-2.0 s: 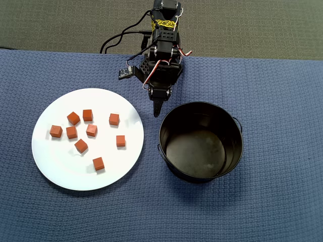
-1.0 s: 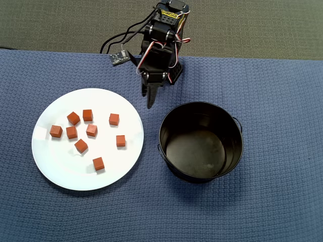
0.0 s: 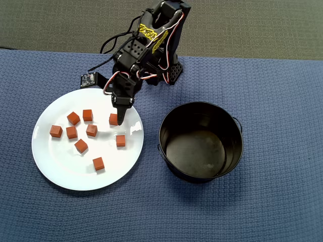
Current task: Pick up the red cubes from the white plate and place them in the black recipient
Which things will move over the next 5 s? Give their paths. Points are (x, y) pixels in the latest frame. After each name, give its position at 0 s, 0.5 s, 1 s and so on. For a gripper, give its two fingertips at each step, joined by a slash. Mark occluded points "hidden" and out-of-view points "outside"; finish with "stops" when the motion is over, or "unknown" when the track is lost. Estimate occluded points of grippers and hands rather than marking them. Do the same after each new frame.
red cube: (114, 119) (112, 116) (110, 112) (148, 125) (194, 141) (223, 151) stops
red cube: (121, 141) (121, 141) (121, 141) (121, 141) (121, 141) (121, 141) (121, 141) (120, 139) (135, 141) (176, 149) (187, 151)
gripper: (119, 112)/(120, 121) (113, 118)/(112, 123) (106, 116)/(106, 117) (156, 116)/(156, 116) (135, 116)/(137, 125) (105, 124)/(106, 136) (118, 135)/(122, 146) (122, 136)/(125, 144) (118, 129)/(118, 131) (170, 121)/(174, 126) (119, 116)/(122, 132)

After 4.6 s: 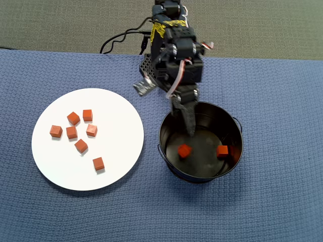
red cube: (184, 151) (188, 151) (192, 151) (195, 152) stops
red cube: (91, 130) (91, 130) (91, 130) (91, 130) (92, 130) (93, 129) (108, 125) (145, 114) (184, 160) stops
gripper: (177, 120)/(187, 134) (108, 116)/(110, 132) (93, 123)/(92, 134) (88, 125)/(85, 135) (90, 126)/(87, 135) (94, 127)/(93, 132) (94, 127)/(94, 129) (146, 116)/(146, 117) (145, 116)/(150, 127) (99, 115)/(104, 133) (95, 116)/(99, 132)

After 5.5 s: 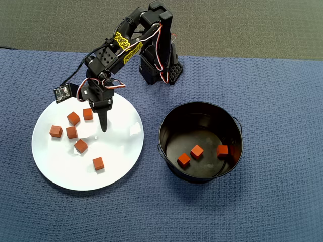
red cube: (197, 152) (197, 152) (197, 152) (197, 152) (197, 152) (200, 154) (208, 158) stops
red cube: (88, 114) (88, 114) (88, 114) (96, 111) (137, 122) (188, 144) (202, 143) (205, 143) stops
gripper: (98, 111)/(103, 128) (94, 109)/(100, 124) (86, 113)/(89, 122) (84, 112)/(84, 113) (136, 113)/(136, 114) (139, 115)/(152, 132) (92, 106)/(109, 123) (86, 107)/(104, 121) (75, 110)/(92, 124) (67, 113)/(82, 126) (62, 117)/(64, 120)

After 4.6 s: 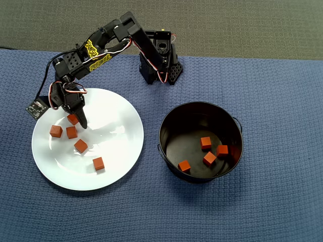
red cube: (74, 118) (73, 115) hidden hidden (76, 112) (76, 112) (77, 112) (82, 114) (144, 127) (183, 140) (202, 153)
gripper: (66, 114)/(80, 127) (62, 117)/(63, 118) (68, 117)/(74, 124) (60, 110)/(70, 124) (59, 106)/(64, 119) (70, 108)/(72, 120) (76, 110)/(77, 112) (77, 115)/(77, 116) (142, 114)/(143, 115) (139, 118)/(149, 132) (101, 116)/(111, 132)

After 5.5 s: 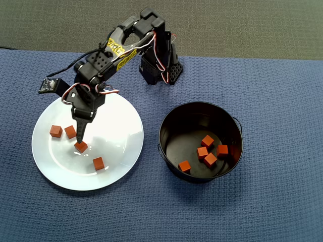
red cube: (71, 132) (71, 132) (71, 132) (71, 132) (70, 131) (72, 122) (91, 119) (177, 147) (191, 156) stops
gripper: (87, 123)/(82, 139) (83, 125)/(91, 140) (77, 122)/(88, 134) (68, 127)/(76, 140) (65, 128)/(70, 136) (67, 129)/(67, 130) (87, 112)/(87, 113) (174, 126)/(180, 133) (103, 127)/(101, 140) (87, 137)/(82, 150) (84, 142)/(81, 156)

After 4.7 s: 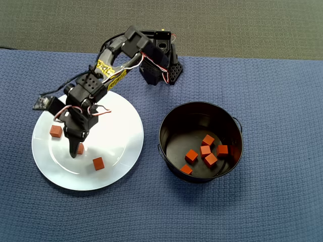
red cube: (191, 156) (191, 156) (191, 156) (191, 156) (191, 156) (192, 158) (195, 161) (198, 165) stops
red cube: (78, 148) (78, 148) (78, 148) (78, 147) (80, 139) (99, 131) (144, 138) (188, 146) (197, 147) stops
gripper: (83, 139)/(78, 153) (81, 142)/(79, 156) (79, 145)/(76, 157) (79, 145)/(78, 150) (77, 143)/(77, 145) (107, 120)/(107, 121) (173, 122)/(180, 136) (101, 131)/(97, 146) (95, 152)/(93, 167) (103, 163)/(104, 178) (102, 165)/(103, 167)

